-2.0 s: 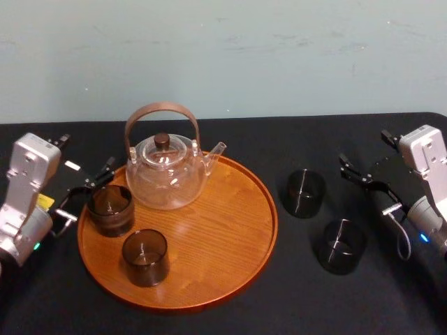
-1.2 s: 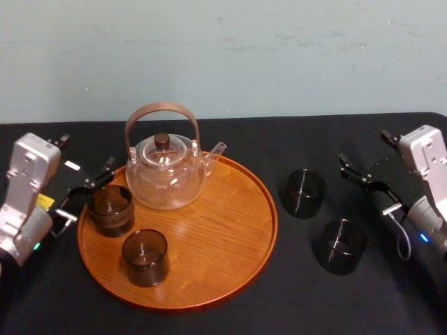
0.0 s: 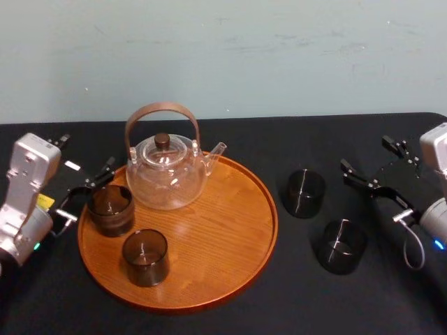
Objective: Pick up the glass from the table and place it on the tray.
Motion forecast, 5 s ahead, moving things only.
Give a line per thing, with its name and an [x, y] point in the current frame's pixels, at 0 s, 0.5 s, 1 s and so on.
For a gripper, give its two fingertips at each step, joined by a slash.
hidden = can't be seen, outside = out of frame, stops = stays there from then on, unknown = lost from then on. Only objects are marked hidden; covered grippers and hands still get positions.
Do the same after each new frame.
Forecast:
robot's right gripper: [345, 159]/[384, 139] [353, 183]/[390, 161] [350, 215]/[384, 188] [352, 239]/[383, 208] [351, 253]/[380, 219] [350, 256]/[380, 226] [343, 259]/[372, 231] [338, 259]/[366, 231] [330, 256]/[358, 229] [328, 253]/[355, 226] [328, 253]/[355, 226]

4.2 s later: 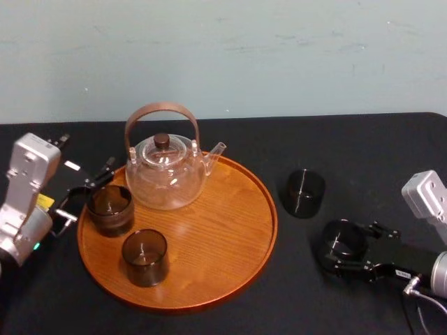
smoky glass cup: [342, 247] [342, 246] [342, 246] [341, 242] [334, 227] [300, 214] [264, 213] [233, 220] [222, 232] [221, 240] [223, 245]
robot's right gripper: [328, 255]/[355, 228] [328, 253]/[355, 226] [329, 251]/[354, 227] [329, 251]/[354, 227] [321, 236]/[345, 209] [288, 220]/[310, 190] [250, 223]/[270, 190] [221, 232]/[238, 197] [209, 244]/[225, 209] [209, 251]/[225, 217] [212, 256]/[228, 223]

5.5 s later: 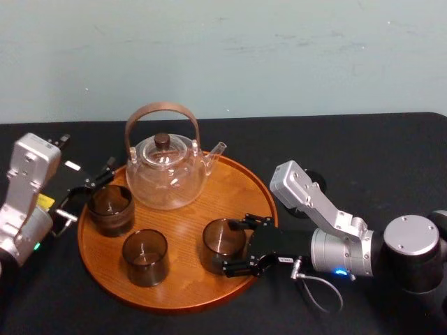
robot's right gripper: [212, 257]/[229, 225] [212, 259]/[230, 223] [212, 259]/[230, 223] [224, 262]/[240, 224] [255, 248]/[273, 212] [292, 216]/[316, 185] [324, 183]/[353, 157] [329, 194]/[359, 174] [325, 202]/[353, 182] [319, 200]/[347, 180] [308, 197]/[336, 176]

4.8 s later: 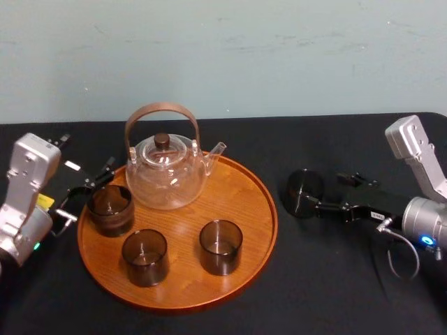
smoky glass cup: [304, 193] [304, 193] [305, 192] [305, 192] [305, 192] [305, 191] [305, 191] [304, 181] [301, 170] [275, 168] [250, 172]
robot's right gripper: [311, 198]/[339, 178] [304, 193]/[332, 173] [295, 189]/[322, 169] [293, 191]/[319, 170] [294, 190]/[319, 170] [295, 188]/[318, 171] [295, 188]/[318, 170] [296, 180]/[320, 161] [291, 169]/[315, 147] [266, 167]/[288, 143] [237, 170]/[258, 145]

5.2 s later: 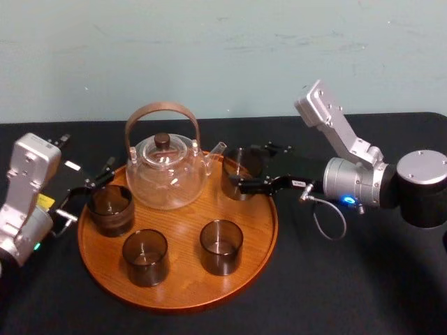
smoky glass cup: [242, 174] [240, 181] [237, 187] [235, 194] stops
robot's right gripper: [231, 174]/[252, 149] [227, 184]/[246, 160] [225, 189]/[245, 166] [225, 194]/[244, 170] [224, 195]/[246, 169] [224, 194]/[246, 168] [232, 196]/[253, 169] [260, 185]/[283, 156] [303, 156]/[335, 132] [316, 162]/[352, 142] [314, 172]/[349, 153]

